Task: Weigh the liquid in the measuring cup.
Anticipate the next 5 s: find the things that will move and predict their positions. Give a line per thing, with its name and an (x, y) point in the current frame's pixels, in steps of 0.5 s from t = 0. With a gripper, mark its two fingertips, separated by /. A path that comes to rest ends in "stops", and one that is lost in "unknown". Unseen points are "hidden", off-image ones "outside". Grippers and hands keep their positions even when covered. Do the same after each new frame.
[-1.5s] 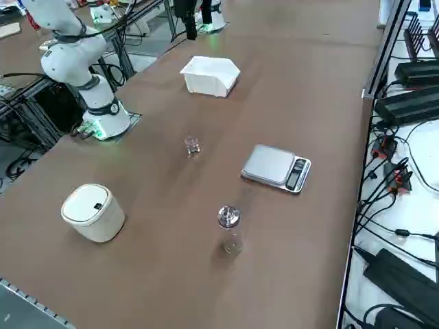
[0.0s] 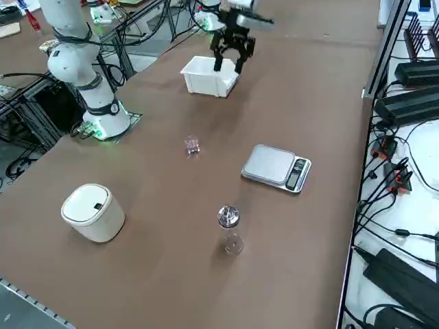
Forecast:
small clear measuring cup: (193, 145) (193, 145) (193, 145) (193, 145) (193, 145) (193, 145) (193, 145) (193, 145) (193, 145) (193, 145) (205, 142)
gripper: (217, 72)/(238, 74) (217, 101)/(238, 109) (211, 118)/(230, 129) (201, 129)/(218, 141) (193, 136)/(208, 149) (187, 136)/(202, 149) (184, 137)/(197, 149) (183, 139)/(196, 151) (183, 141)/(194, 150) (184, 142)/(193, 150) (193, 139)/(204, 145)

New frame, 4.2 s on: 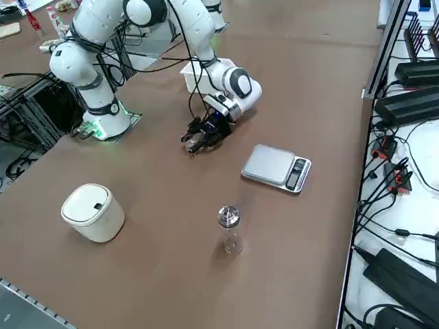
small clear measuring cup: (193, 145) (194, 144) (216, 141) (238, 137) (256, 137) (262, 145) (268, 152) (271, 156) stops
gripper: (184, 142)/(193, 150) (187, 141)/(197, 148) (203, 136)/(215, 141) (225, 131)/(240, 135) (252, 140)/(269, 141) (263, 151)/(281, 152) (264, 158)/(281, 158) (259, 155)/(285, 156) (256, 137)/(280, 141) (257, 95)/(280, 100) (247, 60)/(269, 63)

